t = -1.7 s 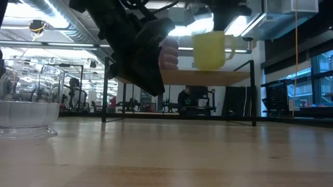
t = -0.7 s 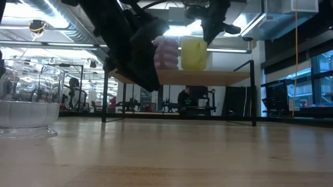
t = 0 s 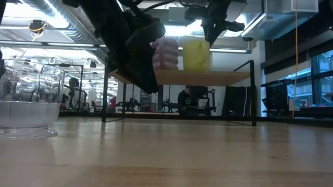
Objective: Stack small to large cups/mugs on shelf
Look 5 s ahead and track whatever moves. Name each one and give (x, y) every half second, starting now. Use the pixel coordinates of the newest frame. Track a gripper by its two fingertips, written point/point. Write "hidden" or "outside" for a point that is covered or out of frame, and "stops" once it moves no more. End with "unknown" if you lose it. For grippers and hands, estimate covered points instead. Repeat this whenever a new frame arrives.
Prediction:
clear glass mug: (27, 99) (27, 99) (27, 99) (27, 99) (27, 99) (27, 99) (27, 99) (27, 99) (27, 99) (27, 99) (37, 99)
robot's left gripper: (152, 93)/(156, 92) (152, 93)/(156, 93) (153, 93)/(157, 92) (153, 93)/(157, 91) (152, 93)/(156, 92) (152, 93)/(156, 92) (154, 26)/(157, 21) (66, 27)/(66, 20) (16, 65)/(5, 60) (8, 70)/outside (5, 73)/outside
robot's right gripper: (206, 49)/(207, 49) (202, 45)/(209, 47) (212, 29)/(213, 29) (209, 39)/(210, 39) (206, 46)/(206, 46) (202, 44)/(202, 44) (198, 6)/(199, 7) outside outside outside outside

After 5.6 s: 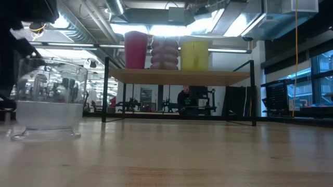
clear glass mug: (49, 99) (73, 101) (97, 102) (121, 103) (138, 102) stops
robot's left gripper: (5, 86)/outside (99, 46)/(91, 30) (37, 98)/(26, 93) (85, 85)/(82, 79) (90, 86)/(86, 79) (92, 82)/(89, 73) (52, 80)/(43, 66) (45, 19)/outside (43, 17)/outside (44, 18)/outside (63, 26)/(58, 10)
robot's right gripper: outside outside outside outside outside outside (188, 24)/(196, 30) outside outside outside outside

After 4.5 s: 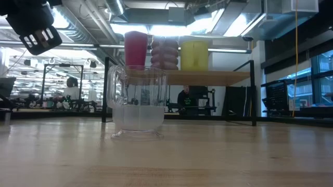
clear glass mug: (138, 102) (138, 102) (138, 102) (138, 102) (138, 102) (138, 102) (138, 102) (138, 101) (131, 94) (141, 61) (166, 14)
robot's left gripper: (44, 18)/outside (63, 26)/(58, 10) (71, 34)/(68, 19) (65, 39)/(62, 24) (61, 51)/(57, 38) (55, 60)/(51, 48) (51, 59)/(45, 48) (48, 63)/(41, 51) stops
robot's right gripper: outside outside outside outside (173, 26)/(173, 27) (158, 38)/(173, 46) (158, 61)/(177, 69) (152, 72)/(171, 79) (161, 80)/(164, 81) (175, 73)/(176, 74) outside

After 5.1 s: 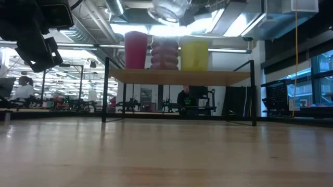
clear glass mug: (171, 4) hidden (221, 9) (240, 32) (229, 40) (221, 47) (224, 49) (223, 52) (223, 55) stops
robot's left gripper: (47, 64)/(41, 53) (46, 64)/(39, 53) (45, 65)/(39, 53) (52, 67)/(48, 56) (59, 68)/(56, 58) stops
robot's right gripper: outside outside (238, 1)/(239, 1) (249, 31)/(249, 31) (237, 38)/(237, 38) (230, 41)/(230, 41) (235, 43)/(236, 43) (233, 45)/(234, 45) (231, 48)/(232, 48) stops

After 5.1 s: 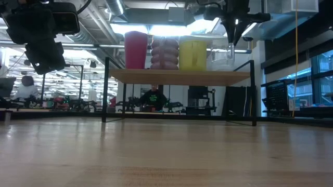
robot's left gripper: (59, 68)/(55, 58) (64, 40)/(60, 26) outside outside outside (88, 40)/(86, 32) (89, 51)/(89, 45) stops
robot's right gripper: (230, 47)/(233, 47) outside outside outside outside outside outside stops

